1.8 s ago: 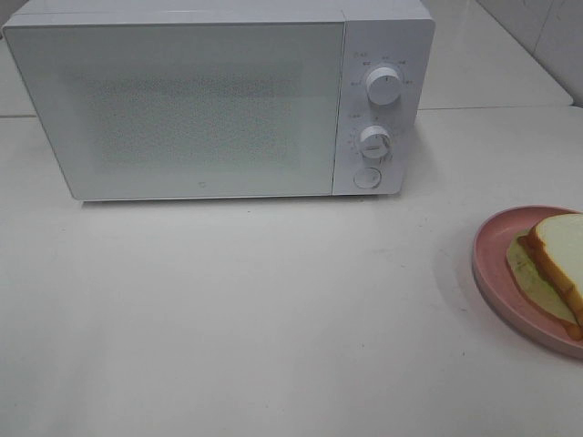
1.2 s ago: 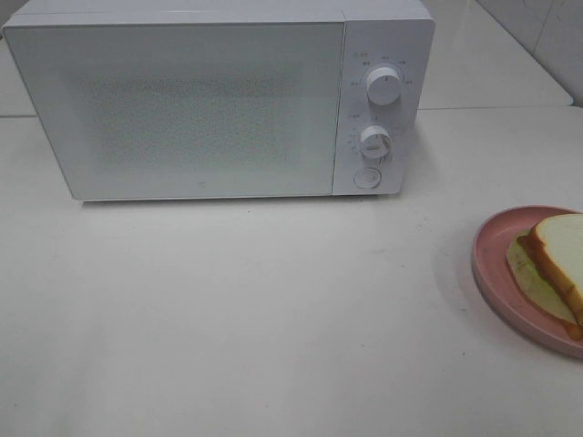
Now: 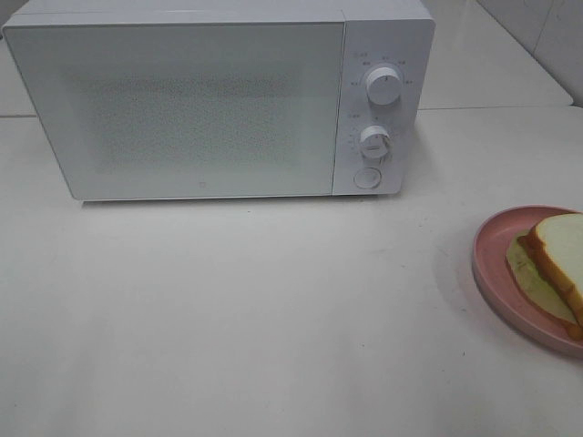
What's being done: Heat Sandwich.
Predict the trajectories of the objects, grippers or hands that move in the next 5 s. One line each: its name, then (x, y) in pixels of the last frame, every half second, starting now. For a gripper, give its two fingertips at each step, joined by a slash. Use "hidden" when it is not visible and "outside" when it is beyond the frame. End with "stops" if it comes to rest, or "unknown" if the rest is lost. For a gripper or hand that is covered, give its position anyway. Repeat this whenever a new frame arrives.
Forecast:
black robot gripper: outside (557, 178)/(558, 162) (499, 155)/(500, 139) (434, 157)/(435, 139) (382, 173)/(387, 158) (355, 194)/(363, 183) (353, 196)/(362, 191) (377, 198)/(382, 203) (382, 200)/(384, 207) (379, 203)/(381, 211) (375, 202)/(377, 210)

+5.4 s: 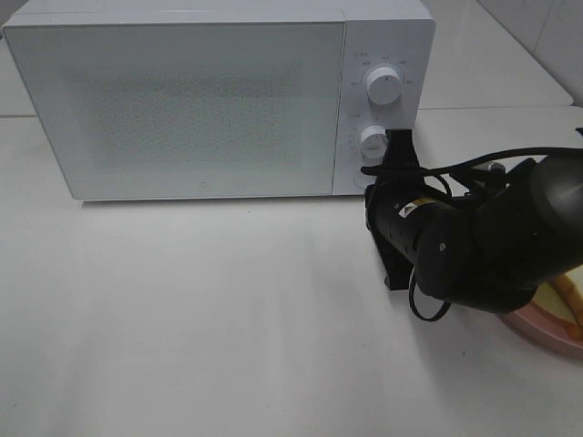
white microwave door: (187, 111) (187, 111) (187, 111) (187, 111) (170, 133) (141, 169) (119, 191) (109, 198) stops
black robot gripper: (372, 191)/(373, 198) (363, 182)/(365, 189) (365, 177)/(366, 184) (365, 174)/(367, 182) (364, 174)/(366, 181) (363, 174)/(365, 181) (363, 173)/(365, 180) (362, 175)/(364, 182) (358, 194)/(361, 200) (359, 225)/(376, 238) (375, 246)/(413, 266)

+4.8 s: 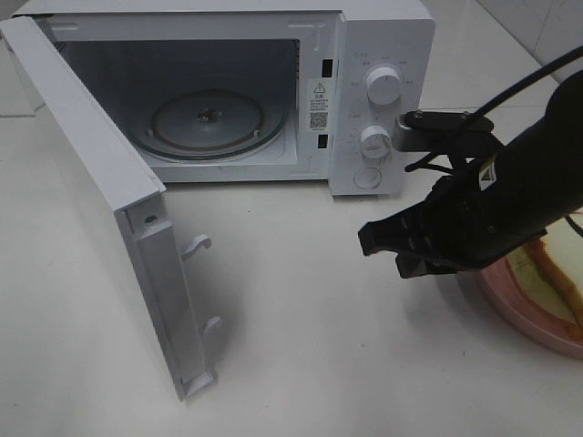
pink plate with sandwich: (565, 280) (565, 280) (565, 280) (565, 280) (565, 280) (565, 280) (566, 280) (570, 277) (575, 264) (580, 251) (581, 245)
black robot gripper: (363, 240)/(401, 266) (393, 254)/(431, 265) (423, 268)/(462, 264) (445, 293)/(487, 276) (449, 313)/(492, 284) (453, 319)/(496, 288) (462, 317)/(500, 291) (494, 303)/(506, 291) (512, 293)/(524, 281) (531, 283)/(542, 272) (529, 280)/(541, 268)

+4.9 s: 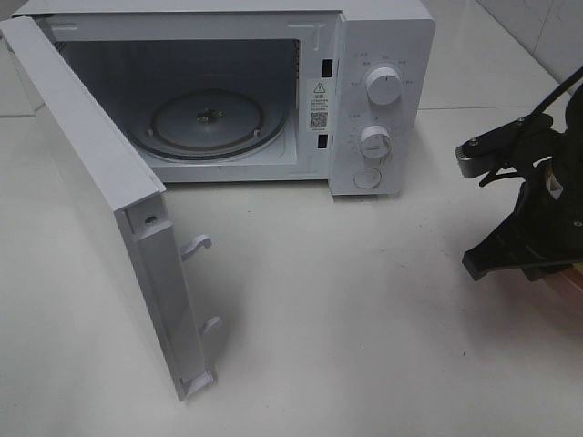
pink plate with sandwich: (581, 244) (579, 249) (560, 259) (553, 253) (545, 248) (523, 242) (483, 238) (443, 233) (421, 242) (410, 245) (378, 253)
black robot gripper: (532, 277)/(543, 266) (519, 291)/(531, 279) (512, 311)/(522, 298) (527, 316)/(534, 301) (545, 317)/(550, 301) (551, 311)/(554, 295) (528, 304)/(532, 288) (506, 297)/(510, 280) (489, 314)/(499, 295) (479, 320)/(492, 300) (449, 324)/(464, 303)

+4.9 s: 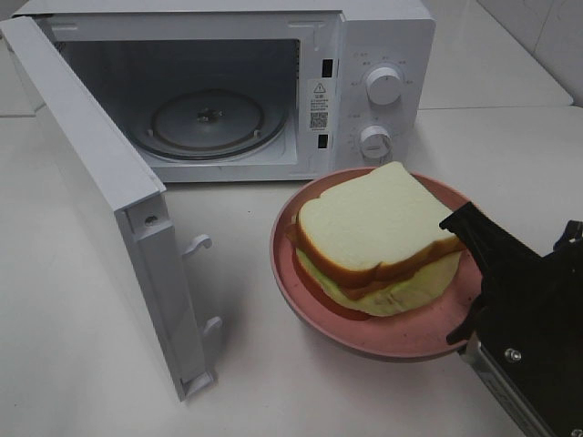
pink plate with sandwich: (385, 261) (348, 219) (299, 205) (260, 185) (233, 165) (212, 149) (200, 136) (199, 126) (200, 119) (204, 117) (208, 115)
black robot gripper: (457, 335)/(474, 312) (417, 281)/(426, 264) (366, 262)/(374, 245) (324, 237)/(331, 221) (294, 212)/(301, 197) (272, 192)/(277, 178) (257, 175)/(262, 161) (252, 161)/(257, 148) (248, 152)/(254, 139) (247, 148)/(252, 136) (245, 145)/(251, 132)

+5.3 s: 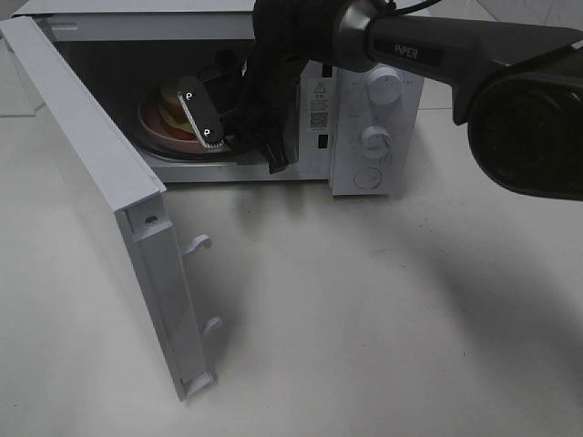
black robot gripper: (242, 144)/(250, 128) (249, 160)/(252, 126) (256, 175)/(255, 123) (279, 189)/(275, 132) (309, 213)/(306, 154) (344, 251)/(343, 188) (373, 283)/(388, 221) (407, 311)/(450, 248) (479, 346)/(527, 272) outside outside

